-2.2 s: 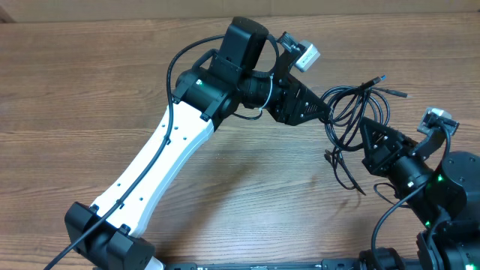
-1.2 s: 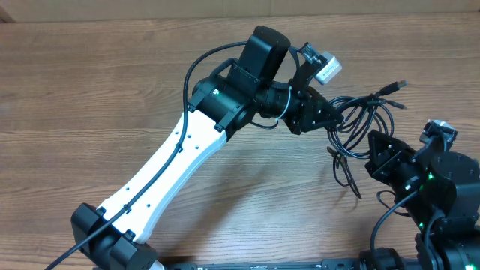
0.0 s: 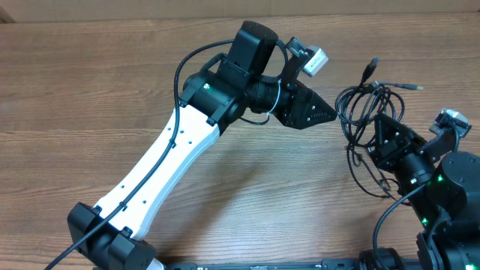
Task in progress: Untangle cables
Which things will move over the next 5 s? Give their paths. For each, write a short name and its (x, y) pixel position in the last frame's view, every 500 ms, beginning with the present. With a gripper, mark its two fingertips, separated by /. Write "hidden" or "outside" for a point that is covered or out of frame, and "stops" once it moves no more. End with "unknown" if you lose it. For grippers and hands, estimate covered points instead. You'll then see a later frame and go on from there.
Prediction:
black cable with black plugs: (368, 120) (359, 114) (353, 114) (353, 111) (353, 107) (358, 99) (354, 102) (344, 118) (342, 127) (338, 128) (330, 125)
black cable with silver plugs: (371, 121) (362, 115) (358, 115) (354, 111) (351, 108) (355, 101) (351, 104) (344, 117) (344, 125) (340, 126) (332, 123)
thin short black cable: (369, 145) (360, 138) (355, 135) (349, 132) (343, 130) (345, 119) (340, 123) (338, 131) (340, 136) (336, 138) (330, 137)
robot's left gripper: (326, 109)/(336, 116) (322, 106)/(337, 115) (329, 107)/(329, 107) (330, 105)/(331, 105) (339, 91)/(339, 91) (345, 82)/(345, 82) (351, 85)/(352, 85) (338, 75)/(338, 75) (336, 75)/(336, 76) (321, 86)/(321, 86) (319, 87)/(319, 87)
robot's right gripper: (379, 117)/(379, 117) (371, 110)/(371, 110) (364, 112)/(364, 112) (354, 119)/(373, 130) (351, 127)/(371, 138) (359, 123)/(367, 139) (349, 118)/(349, 118) (347, 138)/(347, 138) (356, 151)/(356, 151) (353, 138)/(353, 138) (341, 122)/(341, 122)

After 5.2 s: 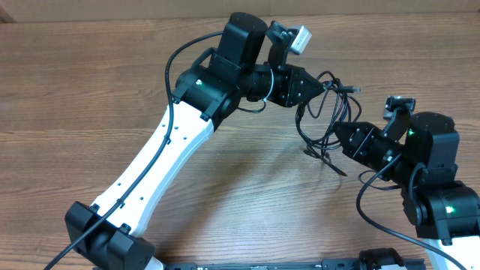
black cable with black plugs: (327, 124) (332, 131) (339, 153) (346, 156) (332, 145) (310, 149) (301, 145) (294, 145) (296, 141) (288, 137) (302, 149)
black cable with silver plugs: (329, 121) (334, 132) (330, 147) (332, 150) (321, 145) (303, 155) (296, 154) (289, 152) (293, 149) (289, 139) (303, 150)
thin short black cable: (327, 137) (331, 143) (337, 156) (345, 159) (333, 150) (312, 151) (303, 148) (295, 148) (293, 147) (280, 144) (291, 157)
robot's left gripper: (322, 88)/(322, 88) (336, 73)/(336, 73) (342, 64)/(342, 64) (319, 90)/(324, 92) (305, 112)/(309, 114) (287, 108)/(293, 117) (277, 115)/(276, 146) (273, 102)/(272, 141) (284, 107)/(283, 130) (286, 121)/(286, 121) (291, 130)/(291, 130)
robot's right gripper: (336, 128)/(336, 128) (342, 157)/(342, 157) (359, 171)/(359, 171) (361, 163)/(361, 163) (337, 142)/(337, 142) (326, 137)/(326, 137) (317, 126)/(317, 126) (310, 117)/(310, 117) (308, 116)/(308, 116) (312, 115)/(312, 115) (357, 124)/(359, 125)

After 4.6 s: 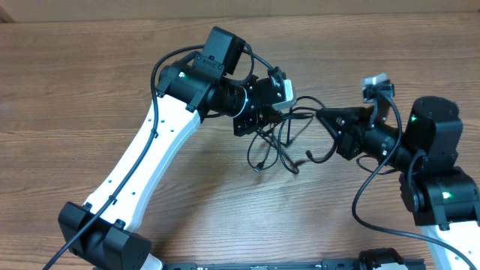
black cable with black plugs: (287, 136) (306, 152) (276, 130) (242, 113) (279, 141) (318, 165) (298, 147) (274, 141) (253, 142) (236, 143) (236, 143)
black cable with silver plugs: (287, 137) (307, 153) (275, 133) (240, 120) (274, 142) (320, 163) (301, 138) (271, 133) (242, 134) (219, 136) (219, 136)
thin short black cable: (277, 144) (295, 160) (267, 139) (237, 127) (272, 151) (314, 170) (295, 149) (269, 140) (246, 136) (227, 133) (227, 133)
robot's left gripper: (282, 120)/(282, 120) (296, 132)/(296, 132) (245, 93)/(245, 94) (225, 82)/(225, 82) (272, 112)/(272, 112) (331, 156)/(331, 156) (302, 97)/(302, 97) (236, 57)/(236, 57) (204, 55)/(207, 53) (169, 80)/(203, 61) (145, 99)/(185, 87)
robot's right gripper: (321, 112)/(321, 112) (359, 126)/(362, 127) (368, 143)/(378, 148) (319, 138)/(352, 146) (294, 142)/(314, 135) (299, 125)/(325, 127) (317, 145)/(351, 155) (338, 151)/(373, 170) (339, 152)/(373, 174) (323, 146)/(357, 163) (295, 132)/(319, 146)

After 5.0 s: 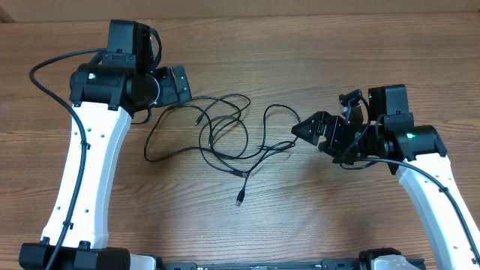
black cable with black plugs: (236, 143) (236, 143) (236, 143) (240, 143) (304, 87) (372, 83) (436, 143) (471, 179) (465, 177) (466, 175) (468, 172)
robot's right gripper: (295, 132)/(319, 146) (259, 147)/(279, 154) (266, 145)/(274, 148) (270, 155)/(270, 155) (335, 62)/(335, 62) (461, 27)/(461, 27) outside outside outside outside (465, 124)/(478, 161)

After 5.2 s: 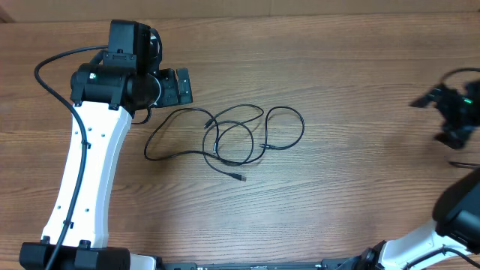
black cable with black plugs: (468, 171) (470, 192) (471, 200) stops
black cable with silver plugs: (223, 138) (223, 138) (223, 138) (223, 139) (223, 140) (263, 117) (307, 108) (352, 101) (387, 102) (409, 113) (441, 120)
thin short black cable: (231, 140) (231, 140) (231, 140) (231, 140) (231, 140) (245, 135) (257, 137) (268, 141) (275, 143) stops
robot's right gripper: (419, 108)/(441, 138) (320, 106)/(353, 118) (267, 140)/(298, 143) (255, 152)/(270, 153) (273, 153)/(273, 153) (329, 50)/(329, 50) outside outside outside outside outside

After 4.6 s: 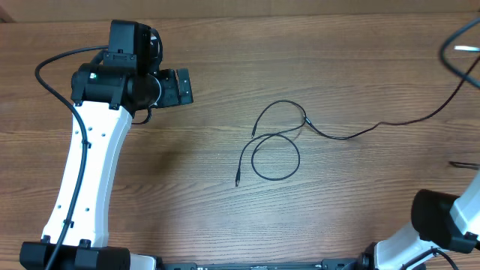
black cable with silver plugs: (414, 113) (448, 122) (450, 138) (448, 124) (441, 120) stops
thin short black cable: (275, 143) (275, 143) (275, 143) (275, 143) (275, 143) (275, 143) (275, 143) (275, 143) (275, 143) (276, 146) (285, 110)
robot's right gripper: outside outside outside outside (456, 83)/(475, 114) (366, 80)/(391, 102) (290, 101)/(325, 112) (261, 114)/(296, 125) (250, 135)/(281, 144) (267, 143)/(267, 143) (282, 90)/(282, 90)

